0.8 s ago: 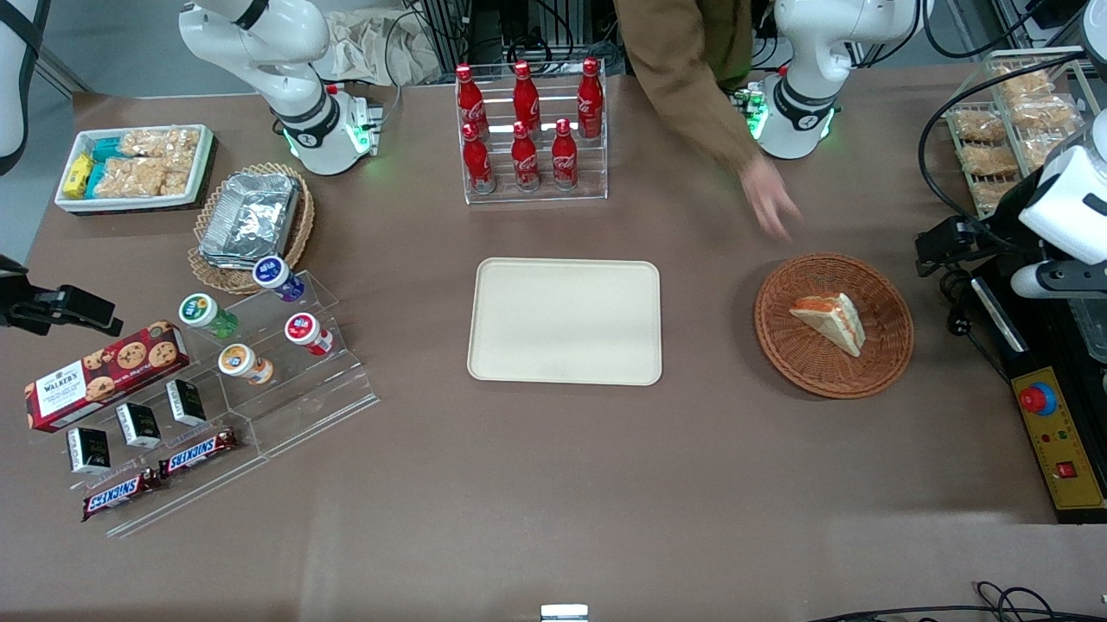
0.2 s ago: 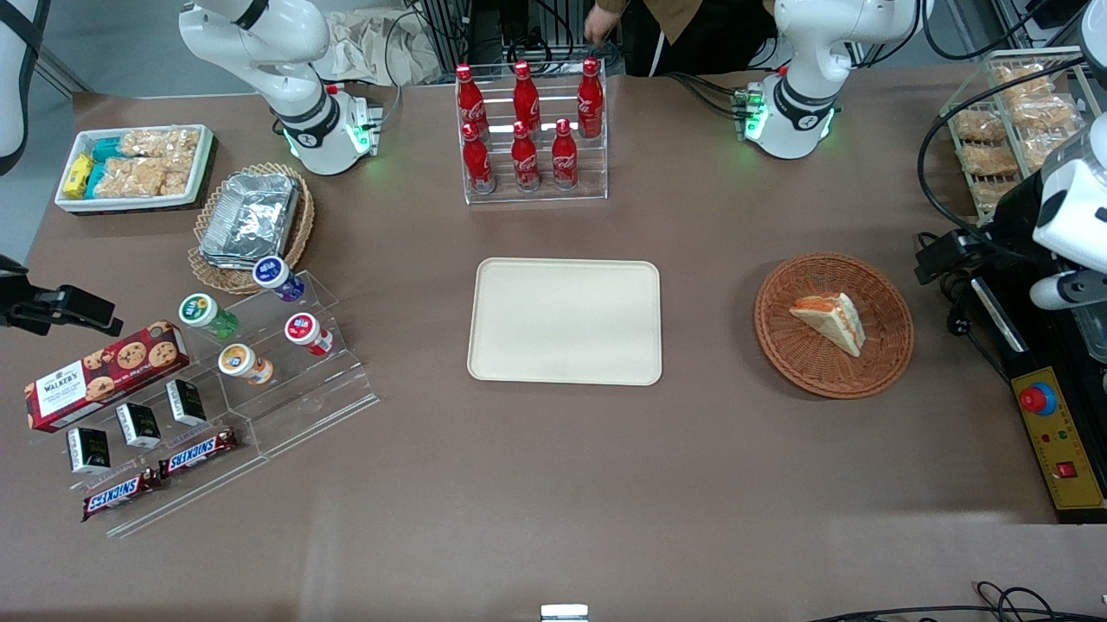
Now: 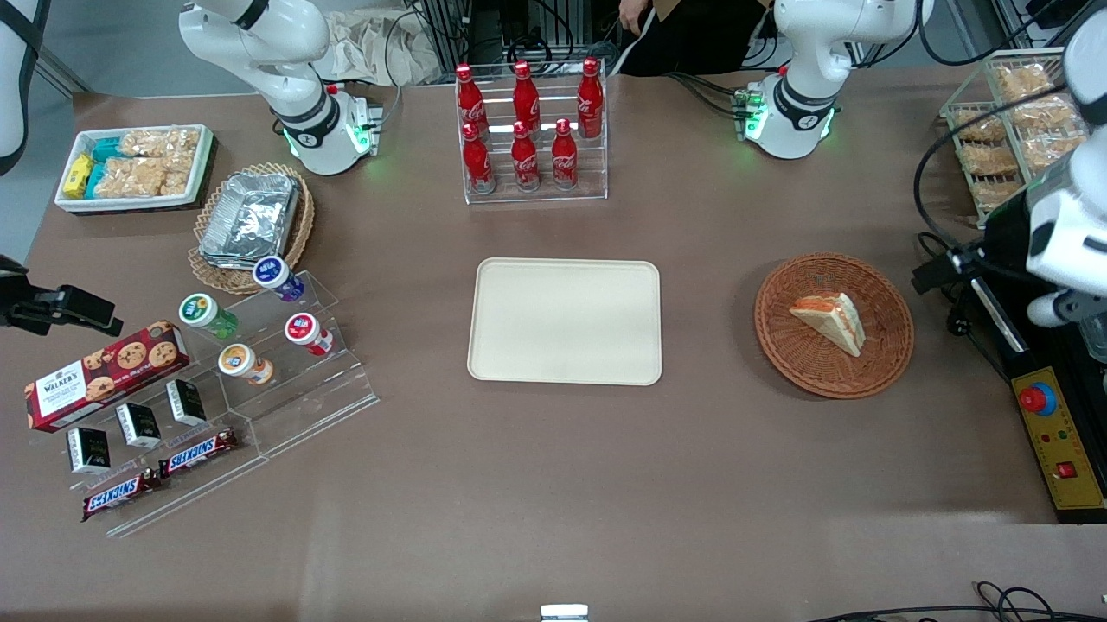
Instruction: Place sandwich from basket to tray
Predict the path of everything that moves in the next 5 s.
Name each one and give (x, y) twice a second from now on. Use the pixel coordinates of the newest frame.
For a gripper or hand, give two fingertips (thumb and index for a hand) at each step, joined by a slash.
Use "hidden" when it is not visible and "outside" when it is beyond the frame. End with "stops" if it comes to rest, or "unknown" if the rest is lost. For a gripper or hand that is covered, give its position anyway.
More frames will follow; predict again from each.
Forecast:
triangular sandwich: (832, 321) (832, 321) (832, 321) (833, 323) (833, 324) (823, 314) (799, 290) (775, 267) (721, 289) (664, 315) (640, 321)
human hand: (638, 29)/(630, 36) (604, 45)/(594, 53) (522, 50)/(513, 60) (549, 46)/(539, 56) (576, 42)/(566, 51) (585, 40)/(575, 49) (576, 42)/(565, 51) (566, 43)/(554, 53) (541, 49)/(530, 60) (515, 56)/(504, 68) outside
gripper: (918, 293)/(979, 269) (878, 328)/(909, 289) (857, 325)/(879, 285) (837, 326)/(857, 290) (831, 329)/(844, 306) (841, 324)/(849, 310) (848, 286)/(857, 277) (780, 251)/(794, 249) (694, 268)/(707, 268) (646, 302)/(658, 301) (631, 300)/(642, 300)

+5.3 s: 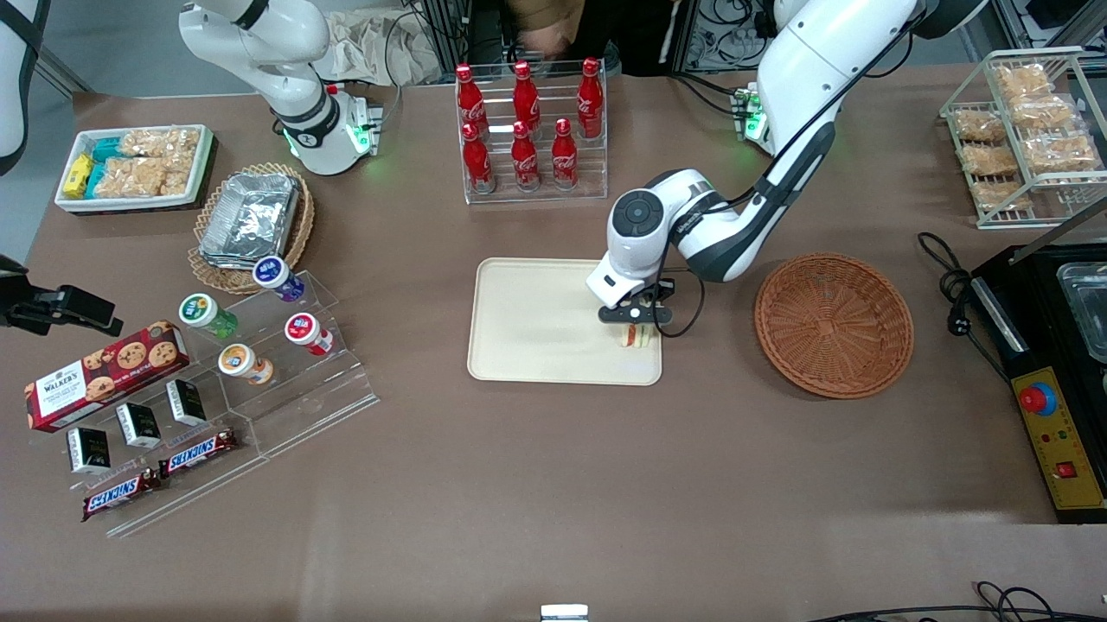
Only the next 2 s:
gripper: (631, 304)/(642, 304) (621, 310)/(657, 309) (609, 313)/(660, 305) (685, 298)/(744, 280) (882, 257)/(954, 251)

